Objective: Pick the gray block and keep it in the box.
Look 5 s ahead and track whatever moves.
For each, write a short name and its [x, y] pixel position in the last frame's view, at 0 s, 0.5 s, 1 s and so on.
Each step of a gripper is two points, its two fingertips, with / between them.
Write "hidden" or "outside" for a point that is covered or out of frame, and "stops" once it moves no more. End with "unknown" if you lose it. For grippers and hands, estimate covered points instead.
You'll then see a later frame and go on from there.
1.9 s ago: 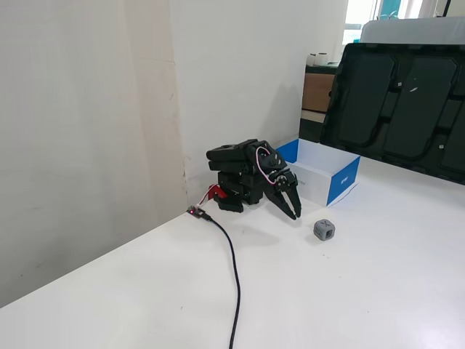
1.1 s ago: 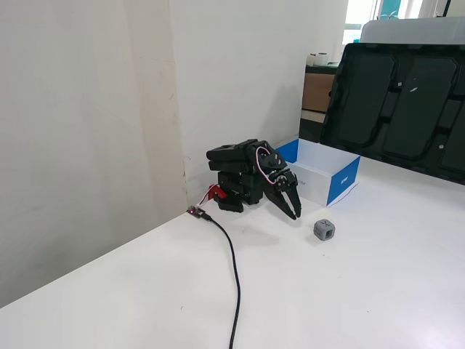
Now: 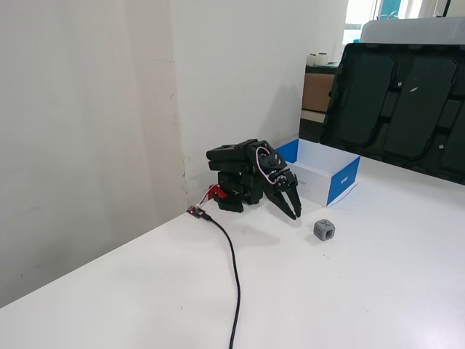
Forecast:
gripper: [296, 220]/[296, 220] [298, 219]/[298, 219] [300, 217]/[300, 217] [304, 211]/[304, 211] [311, 210]/[311, 210] [319, 217]/[319, 217] [317, 222]/[322, 221] [313, 227]/[338, 221] [310, 233]/[332, 229] [312, 238]/[333, 234] [313, 238]/[323, 236]

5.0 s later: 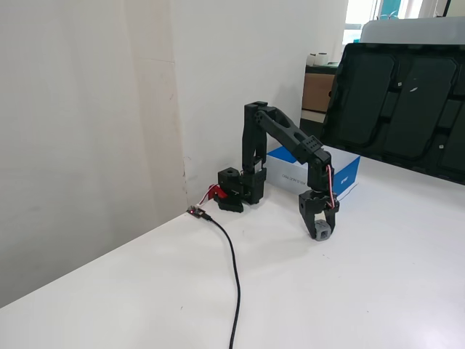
gray block: [321, 230] [339, 207] [353, 175] [339, 144] [318, 140] [319, 169] hidden hidden hidden hidden hidden
gripper: [313, 238]/[323, 236] [333, 216]/[344, 214] [347, 183]/[358, 180] [333, 153]/[341, 148] [316, 148]/[321, 144] [322, 153]/[328, 147] [325, 157]/[325, 157] [330, 176]/[330, 176] [311, 210]/[311, 210] [301, 222]/[301, 222] [302, 223]/[302, 223]

